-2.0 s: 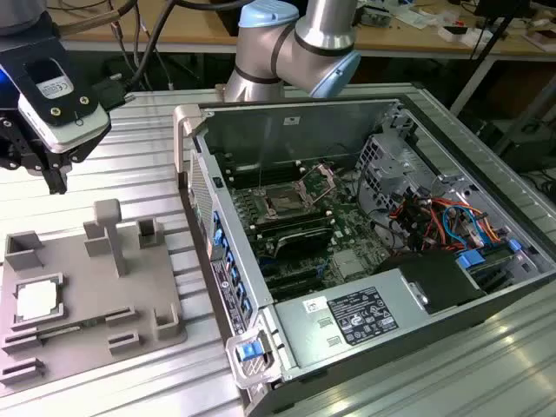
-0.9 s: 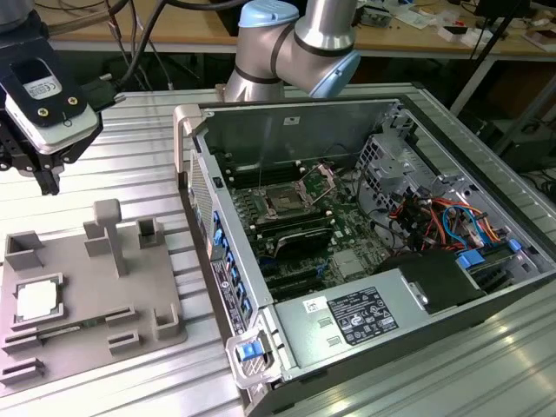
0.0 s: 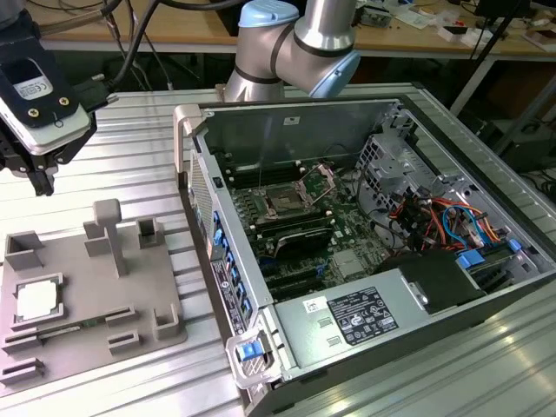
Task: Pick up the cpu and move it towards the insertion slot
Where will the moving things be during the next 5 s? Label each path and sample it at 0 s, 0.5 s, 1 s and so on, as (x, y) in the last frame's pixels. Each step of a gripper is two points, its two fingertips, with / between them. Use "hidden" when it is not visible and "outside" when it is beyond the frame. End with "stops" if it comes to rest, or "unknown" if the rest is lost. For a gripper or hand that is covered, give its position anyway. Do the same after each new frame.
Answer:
gripper: (51, 190)/(51, 190) (50, 190)/(49, 190) (50, 190)/(49, 190) (46, 190)/(45, 190) (41, 191)/(41, 191) (34, 192)/(34, 192) (27, 193)/(26, 193) (18, 194)/(17, 194) (12, 198)/(11, 198) (8, 202)/(7, 202) (5, 204)/(4, 204)

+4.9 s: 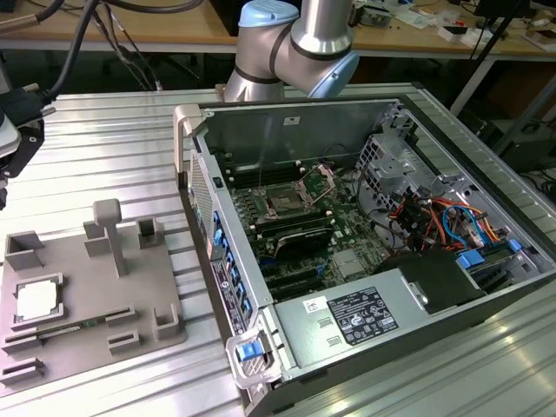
gripper: (5, 204)/(5, 204) outside outside outside (4, 208)/outside (15, 205)/outside (19, 205)/outside (20, 206)/outside (20, 207)/outside stops

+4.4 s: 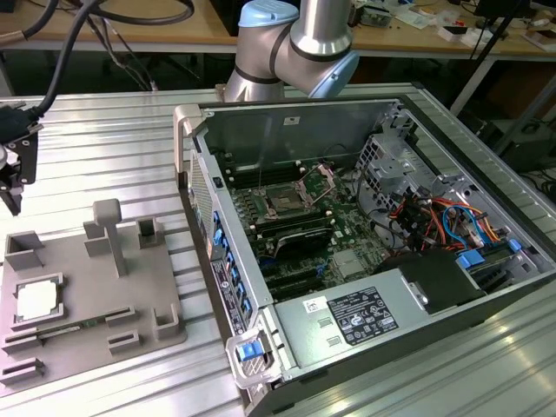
gripper: (21, 208)/outside (22, 210)/outside (23, 211)/outside (23, 211)/outside (23, 210)/outside (23, 211)/outside (24, 214)/outside (25, 217)/outside (26, 219)/outside (26, 221)/outside (27, 225)/outside

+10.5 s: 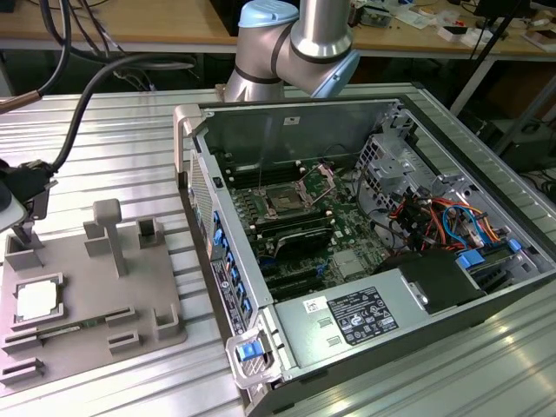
gripper: (32, 237)/outside (33, 239)/outside (33, 240)/outside (33, 242)/outside (34, 243)/outside (34, 246)/outside (35, 251)/outside (36, 252)/outside stops

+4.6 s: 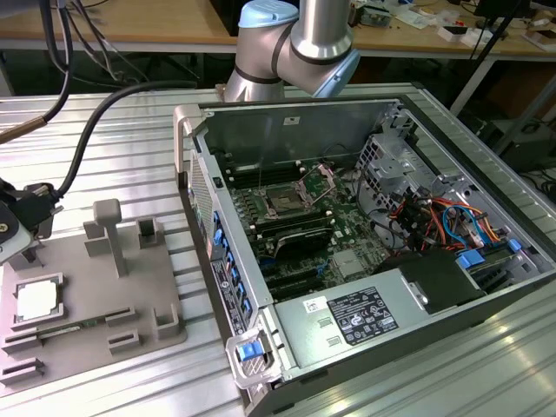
gripper: (37, 254)/outside (37, 255)/outside (38, 256)/outside (38, 257)/outside (39, 258)/outside (39, 259)/outside (39, 260)/outside (40, 260)/outside (40, 261)/outside stops

